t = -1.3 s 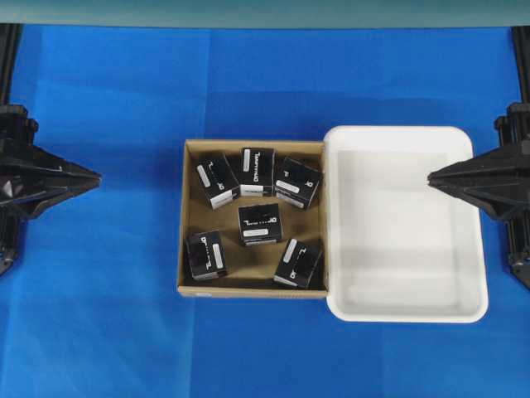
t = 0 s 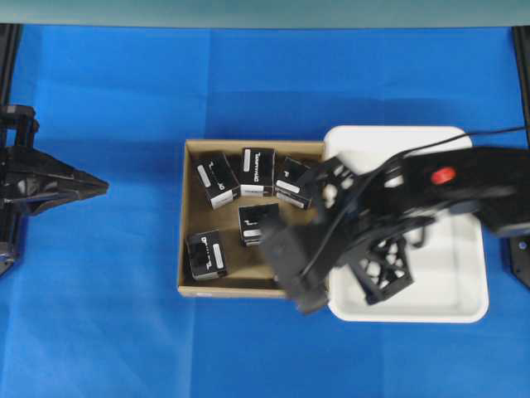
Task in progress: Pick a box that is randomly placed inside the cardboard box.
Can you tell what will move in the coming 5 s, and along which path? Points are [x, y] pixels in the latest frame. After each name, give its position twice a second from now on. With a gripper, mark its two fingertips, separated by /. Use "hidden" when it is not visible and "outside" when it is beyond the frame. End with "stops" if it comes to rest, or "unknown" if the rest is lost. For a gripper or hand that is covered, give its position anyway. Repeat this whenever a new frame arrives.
small black box with white label: hidden hidden hidden hidden hidden hidden hidden hidden [330, 129] [365, 127] [374, 150]
robot's right gripper: [323, 250]/[322, 248] [308, 263]/[301, 254] [307, 280]/[265, 236] [317, 281]/[274, 242] [318, 282]/[275, 244] [315, 284]/[273, 248] [311, 282]/[274, 250] [295, 273]/[269, 250] [326, 167]/[310, 130] [374, 135]/[368, 100] [375, 171]/[370, 140]

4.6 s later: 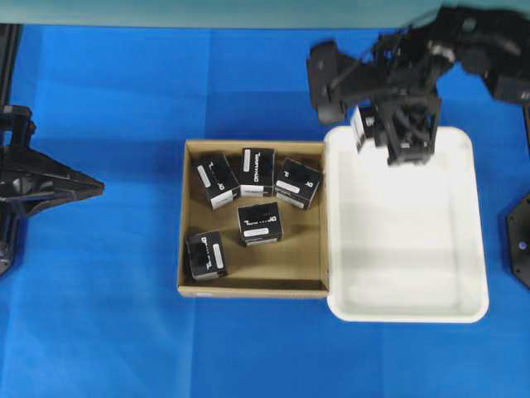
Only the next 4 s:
small black box with white label: [377, 126] [374, 157] [368, 162] [367, 163] [367, 163] [367, 163] [367, 163] [367, 163] hidden
robot's right gripper: [377, 146]/[371, 112] [371, 175]/[367, 145] [358, 179]/[358, 150] [358, 188]/[362, 139] [326, 207]/[318, 147] [275, 225]/[264, 165] [270, 234]/[256, 177] [269, 219]/[256, 157] [292, 194]/[277, 120]

